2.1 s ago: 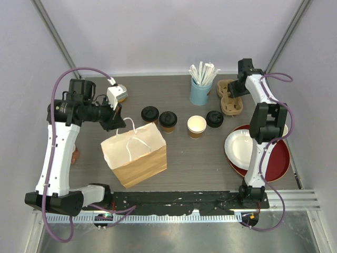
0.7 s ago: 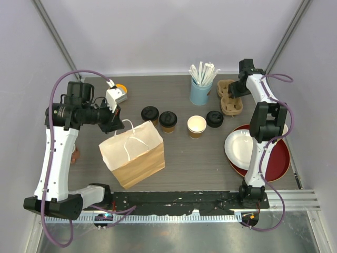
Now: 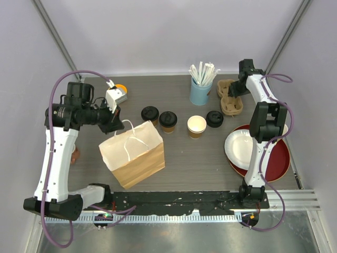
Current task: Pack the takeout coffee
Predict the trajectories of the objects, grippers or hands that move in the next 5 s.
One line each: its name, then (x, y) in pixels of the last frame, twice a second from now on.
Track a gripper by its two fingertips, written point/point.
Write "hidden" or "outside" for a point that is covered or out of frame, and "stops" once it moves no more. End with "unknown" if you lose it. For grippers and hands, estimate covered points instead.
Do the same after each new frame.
robot's right gripper: (229, 95)/(229, 96) (230, 98)/(230, 99) (230, 96)/(230, 97) (229, 96)/(230, 98) (229, 95)/(230, 97) (210, 92)/(217, 91) (217, 94)/(223, 91) (222, 91)/(227, 89) (220, 99)/(224, 97) stops

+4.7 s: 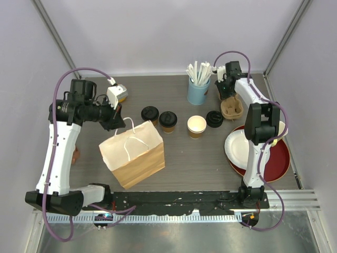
brown paper bag: (133, 154) (133, 154) (133, 154) (134, 153) (134, 153) (134, 150) (134, 148) (136, 149) (139, 152) (141, 154) (142, 154)
cardboard cup carrier: (231, 101) (231, 101) (231, 100) (232, 99) (235, 95) (217, 82) (187, 77) (158, 102) (150, 121) (144, 137) (142, 148)
robot's left gripper: (125, 125)/(126, 125) (125, 124)/(126, 124) (125, 123)/(125, 124) (125, 123)/(125, 123) (125, 122)/(126, 122) (130, 116)/(130, 116) stops
robot's right gripper: (221, 99)/(223, 98) (222, 99)/(224, 98) (223, 99)/(224, 98) (226, 96)/(227, 96) (228, 95)/(229, 94) (241, 68)/(243, 68) (182, 74)/(183, 73) (136, 118)/(137, 116) (136, 132)/(136, 130) (142, 146)/(142, 145) (145, 158)/(144, 156)

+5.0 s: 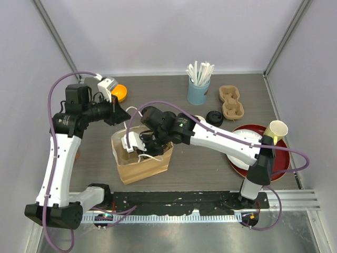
brown paper bag: (142, 154) (140, 155) (141, 156) (141, 157) (139, 160) (138, 168) (135, 158) (134, 151) (134, 150) (134, 150) (140, 150)
cardboard cup carrier: (142, 149) (143, 157) (143, 160) (143, 161) (142, 165) (140, 178) (138, 166) (137, 158) (137, 158) (137, 158) (142, 158)
robot's right gripper: (144, 157)/(144, 156) (140, 166)/(139, 165) (146, 171)/(145, 169) (143, 169)/(139, 159) (139, 161)/(136, 149) (133, 148)/(134, 133) (139, 143)/(140, 128) (137, 139)/(140, 124) (145, 112)/(161, 105) (153, 125)/(168, 121) (164, 131)/(165, 131)

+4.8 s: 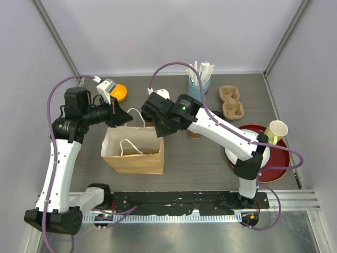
brown paper bag: (134, 150) (152, 149) (177, 150) (182, 151) (182, 153) (179, 153) (179, 153) (179, 153) (178, 153) (178, 152) (177, 151)
cardboard cup carrier: (137, 158) (154, 158) (177, 159) (179, 160) (180, 162) (179, 163) (179, 163) (178, 163) (178, 163) (177, 161) (175, 159)
coffee cup with black lid: (151, 116) (151, 116) (151, 116) (151, 116) (151, 116) (151, 116) (151, 116) (150, 116) (148, 113) (141, 107) (133, 100)
robot's left gripper: (132, 117)/(132, 117) (128, 112)/(139, 118) (132, 105)/(141, 109) (141, 101)/(142, 111) (151, 105)/(148, 111) (145, 110)/(141, 118) (148, 111)/(145, 118) (147, 114)/(145, 119) (146, 118)/(146, 118) (145, 104)/(145, 105) (135, 97)/(136, 98)
robot's right gripper: (160, 133)/(165, 131) (175, 130)/(176, 130) (206, 138)/(206, 138) (205, 143)/(205, 143) (205, 143)/(205, 143) (204, 140)/(204, 140) (204, 139)/(204, 139) (203, 139)/(203, 139) (202, 139)/(202, 139) (201, 136)/(201, 136) (202, 132)/(202, 132)

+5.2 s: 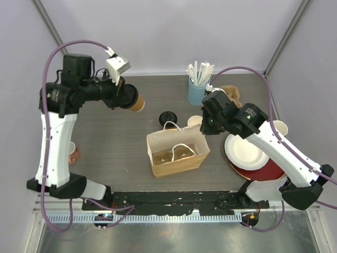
brown paper bag: (177, 150) (172, 148) (169, 146) (168, 145) (168, 146) (168, 146) (169, 146) (168, 147) (167, 147) (167, 144) (167, 143)
cardboard cup carrier: (175, 158) (171, 156) (168, 155) (168, 154) (168, 154) (168, 153) (168, 153) (168, 155) (167, 154) stops
coffee cup with black lid: (131, 98) (140, 116) (147, 132) (151, 143) (157, 145) (157, 145) hidden hidden hidden (157, 146) (157, 146)
robot's left gripper: (132, 99)/(132, 99) (135, 116)/(136, 117) (148, 131)/(148, 132) (152, 145)/(153, 146) (163, 145)/(163, 145) (162, 147)/(163, 147) (159, 152)/(160, 152) (158, 155)/(158, 156) (157, 147)/(162, 155) (160, 127)/(167, 139) (156, 98)/(166, 107)
robot's right gripper: (202, 129)/(202, 129) (195, 125)/(196, 125) (189, 123)/(189, 123) (189, 122)/(189, 122) (192, 126)/(192, 126) (192, 126)/(192, 126) (191, 127)/(191, 127) (191, 127)/(191, 127) (191, 127)/(191, 127) (191, 129)/(191, 129) (191, 131)/(196, 131)

